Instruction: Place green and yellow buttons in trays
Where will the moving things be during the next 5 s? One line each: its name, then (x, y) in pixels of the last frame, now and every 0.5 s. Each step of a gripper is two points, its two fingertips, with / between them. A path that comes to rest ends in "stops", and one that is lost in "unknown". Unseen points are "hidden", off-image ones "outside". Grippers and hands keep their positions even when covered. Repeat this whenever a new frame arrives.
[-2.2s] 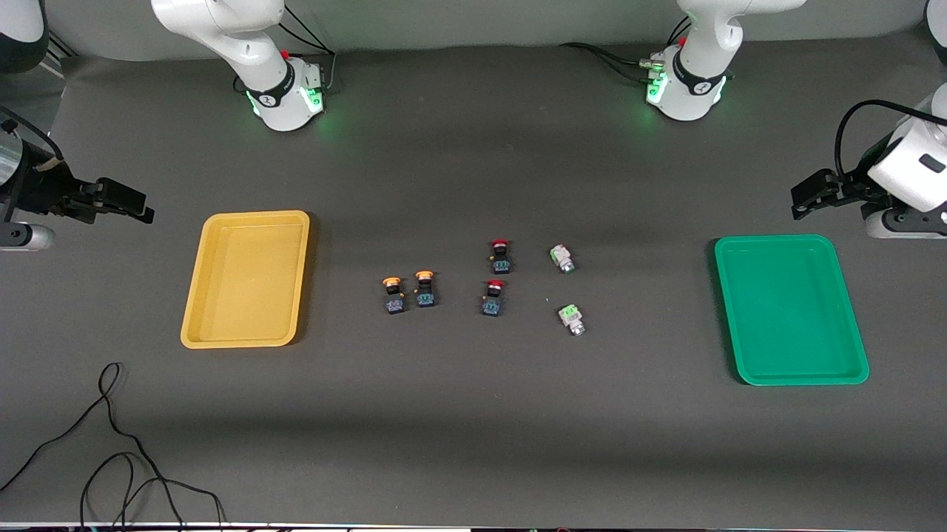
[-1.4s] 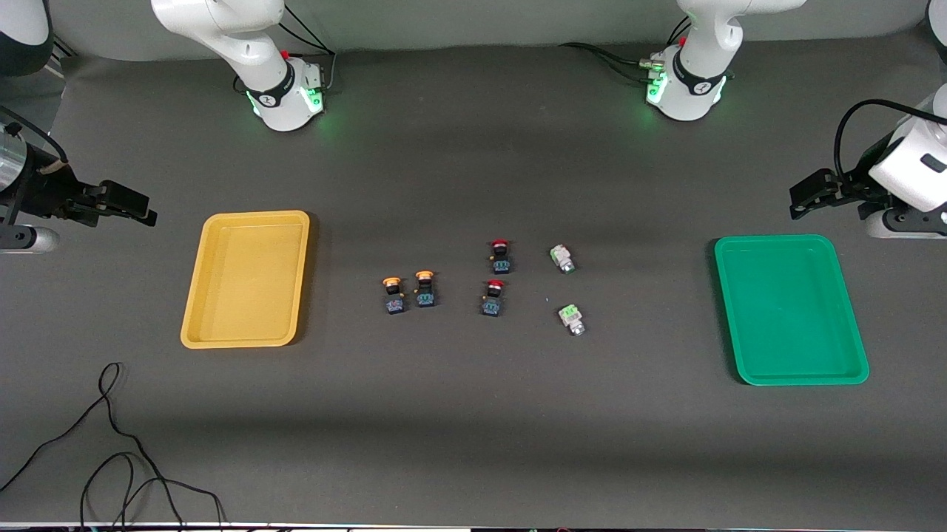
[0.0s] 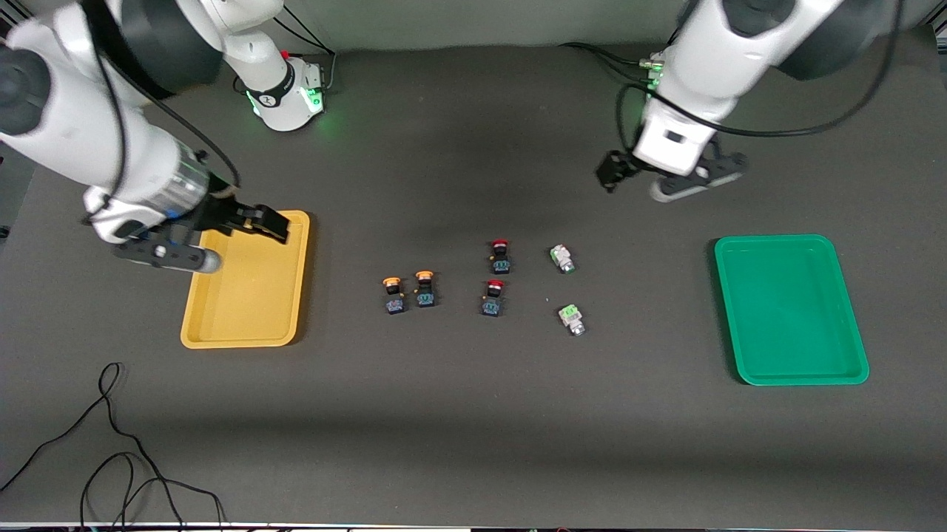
yellow-capped push button: (394, 294) (394, 294) (394, 294) (394, 294) (394, 294) (361, 290) (302, 281) (243, 273) (247, 276) (238, 279) (227, 281)
green and white button: (562, 259) (562, 259) (562, 259) (562, 259) hidden hidden hidden hidden (775, 254) (811, 273) (776, 303)
robot's left gripper: (606, 188)/(654, 171) (553, 176)/(598, 158) (553, 211)/(594, 193) (543, 243)/(579, 226) (542, 254)/(575, 237) (548, 258)/(572, 246) (556, 264)/(568, 258) (575, 223)/(589, 215) (706, 236)/(724, 232) (803, 260)/(821, 259) (765, 297)/(780, 296)
robot's right gripper: (236, 232)/(287, 239) (308, 257)/(353, 265) (339, 282)/(379, 290) (376, 295)/(413, 300) (379, 301)/(408, 305) (386, 303)/(402, 305) (324, 288)/(343, 290) (230, 278)/(249, 277) (240, 284)/(258, 282) (232, 285)/(249, 283) (213, 285)/(232, 282)

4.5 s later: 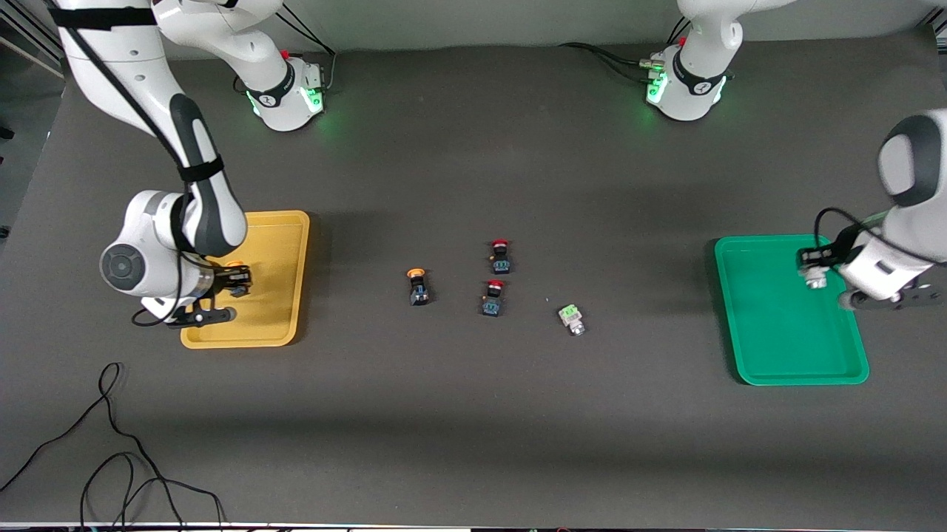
yellow-capped push button: (417, 287) (417, 287) (417, 287) (417, 287) (417, 287) (417, 287) (417, 287) (409, 282) (335, 271) (277, 269) (267, 275)
green and white button: (814, 275) (774, 305) (770, 306) stops
robot's left gripper: (801, 264)/(818, 262) (764, 298)/(778, 297) (755, 304)/(792, 301) (823, 282)/(878, 278) (718, 294)/(769, 288) (585, 299)/(627, 281) (565, 313)/(601, 293) (555, 324)/(587, 306) (563, 322)/(579, 312) (569, 316)/(584, 307) (647, 268)/(669, 263)
robot's right gripper: (230, 285)/(247, 283) (213, 285)/(233, 282) (200, 281)/(238, 276) (255, 275)/(295, 276) (343, 285)/(381, 294) (397, 301)/(433, 309) (404, 299)/(438, 306) (411, 301)/(423, 304) (327, 288)/(341, 289) (256, 286)/(270, 284) (225, 292)/(238, 289)

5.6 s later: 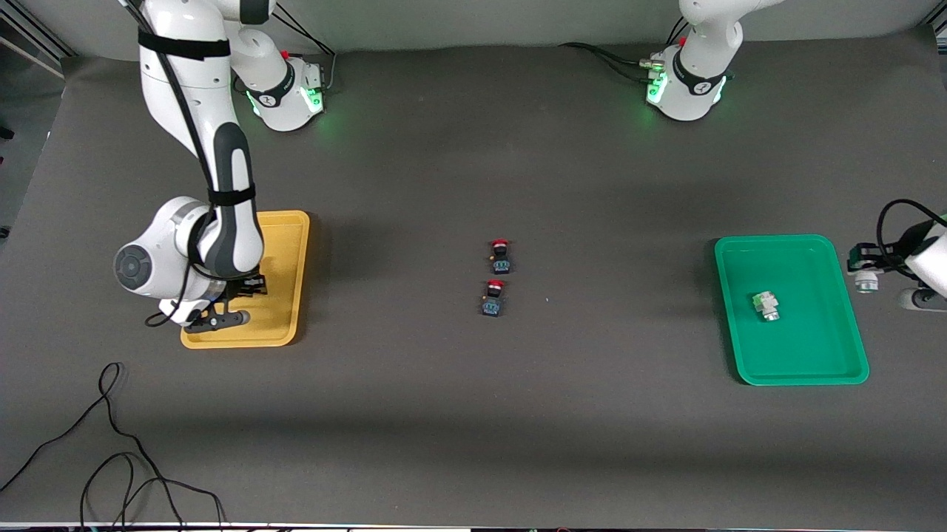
green and white button: (867, 278) (837, 291) (809, 303) stops
robot's left gripper: (851, 266)/(875, 267) (816, 289)/(836, 290) (799, 297)/(820, 297) (830, 294)/(876, 294) (883, 234)/outside (847, 215)/(915, 221) (810, 215)/(877, 220) (802, 215)/(866, 216) stops
robot's right gripper: (250, 293)/(263, 291) (251, 296)/(277, 291) (215, 287)/(249, 280) (154, 262)/(201, 256) (78, 235)/(139, 232) (83, 234)/(144, 231) (86, 232)/(147, 229) (79, 236)/(140, 232) (73, 225)/(132, 218) (96, 222)/(154, 213) (102, 231)/(160, 222)

